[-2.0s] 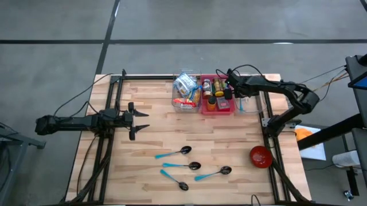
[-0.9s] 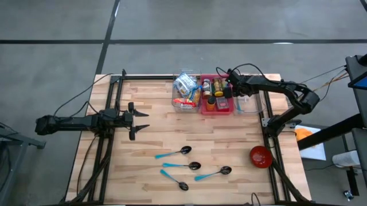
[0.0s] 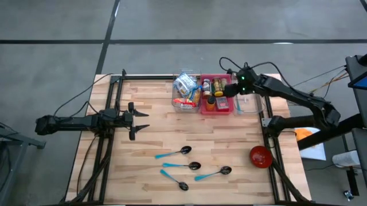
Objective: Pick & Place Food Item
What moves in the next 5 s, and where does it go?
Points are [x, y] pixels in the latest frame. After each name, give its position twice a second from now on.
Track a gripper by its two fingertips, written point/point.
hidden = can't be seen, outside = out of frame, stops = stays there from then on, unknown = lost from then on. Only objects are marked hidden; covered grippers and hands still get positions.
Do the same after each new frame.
robot's right gripper: [229, 89]/[233, 89] [219, 117]/[221, 114] [217, 146]/[218, 141] [217, 170]/[217, 165] [215, 178]/[215, 173] [217, 177]/[217, 172] [218, 175]/[218, 170] [218, 175]/[217, 170] stops

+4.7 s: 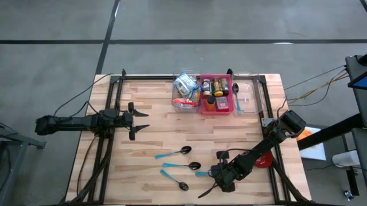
spoon with blue handle: [214, 172] [215, 170] [216, 168] [217, 167] [217, 167] [217, 167] [217, 167] [217, 166] [218, 166] [218, 165] [219, 163]
robot's right gripper: [218, 172]/[218, 171] [218, 167]/[218, 166] [219, 161]/[219, 160] [218, 163]/[218, 162] [220, 166]/[221, 165] [219, 170]/[219, 163] [221, 169]/[221, 162] [222, 168]/[222, 161] [224, 166]/[224, 159] [224, 165]/[224, 158] [224, 162]/[224, 160]

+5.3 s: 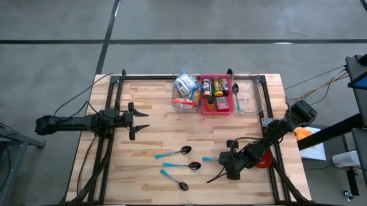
spoon with blue handle: [221, 160] [221, 160] [221, 160] [219, 156] [224, 135] [234, 111] [242, 91] [243, 89] [244, 94] [242, 98] [242, 100]
robot's right gripper: [224, 161]/[224, 161] [224, 161]/[224, 161] [224, 161]/[224, 161] [223, 158]/[223, 157] [227, 139]/[227, 139] [235, 114]/[235, 114] [245, 95]/[245, 95] [244, 91]/[244, 91] [245, 96]/[245, 96] [243, 99]/[243, 99] [242, 102]/[243, 102]

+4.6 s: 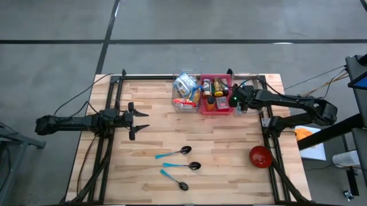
robot's right gripper: [243, 100]/[243, 100] [242, 103]/[243, 103] [241, 102]/[244, 103] [240, 100]/[243, 100] [234, 93]/[237, 93] [218, 106]/[220, 104] [205, 130]/[207, 128] [193, 143]/[196, 141] [190, 148]/[192, 146] [187, 149]/[189, 148] [185, 147]/[187, 146]

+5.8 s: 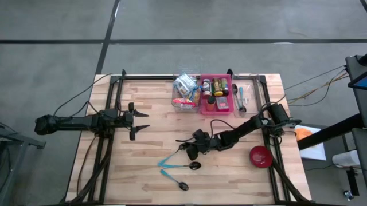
spoon with blue handle: [173, 154] [173, 154] [172, 152] [173, 147] [178, 139] [197, 119] [219, 92] [229, 77] [239, 76] [243, 83] [246, 89]
robot's right gripper: [187, 145]/[187, 145] [187, 145]/[187, 145] [185, 144]/[185, 144] [187, 139]/[187, 139] [192, 135]/[192, 135] [214, 119]/[214, 119] [234, 100]/[234, 99] [243, 84]/[243, 84] [249, 81]/[249, 81] [253, 83]/[253, 83] [256, 84]/[256, 84]

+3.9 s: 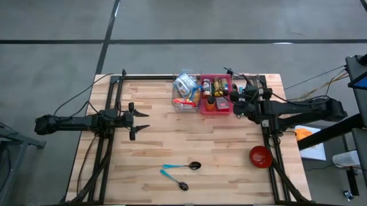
spoon with blue handle: [239, 75] [242, 82] [246, 88] [248, 94] [246, 95] [244, 96] stops
robot's right gripper: [248, 81]/[248, 81] [253, 83]/[253, 83] [255, 83]/[255, 83] [258, 86]/[258, 86] [256, 95]/[256, 95] [253, 102]/[253, 102] [252, 105]/[253, 105] [252, 105]/[254, 105] [249, 99]/[251, 98] [238, 100]/[240, 99] [215, 118]/[216, 117]

